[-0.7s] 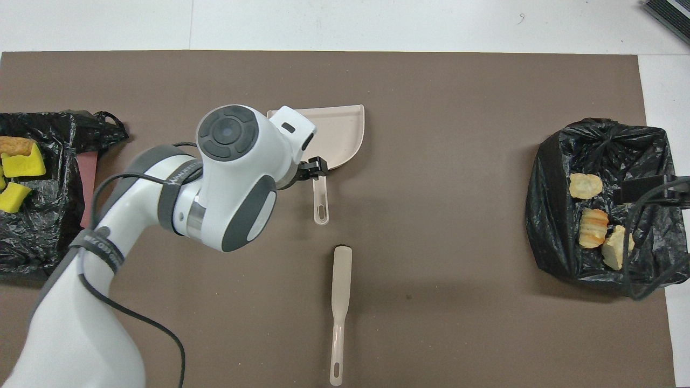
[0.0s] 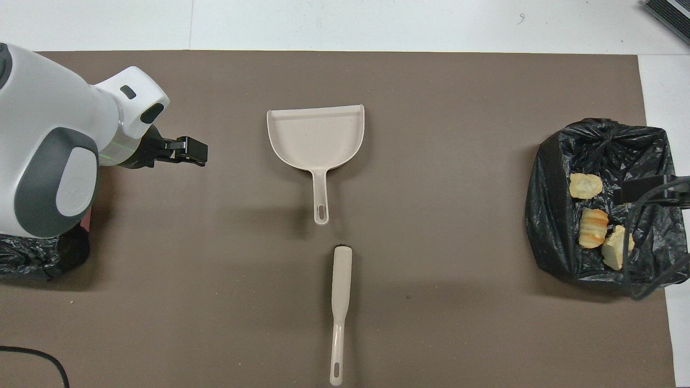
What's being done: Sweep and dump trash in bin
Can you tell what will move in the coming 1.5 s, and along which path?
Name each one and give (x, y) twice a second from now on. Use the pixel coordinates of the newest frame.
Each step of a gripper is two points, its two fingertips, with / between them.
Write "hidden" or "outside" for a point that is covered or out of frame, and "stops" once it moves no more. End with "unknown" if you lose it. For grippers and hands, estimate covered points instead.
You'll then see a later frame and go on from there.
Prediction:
robot's left gripper: (201, 159)/(154, 160) (156, 173)/(106, 171) (91, 187)/(36, 180) (84, 194)/(28, 186)

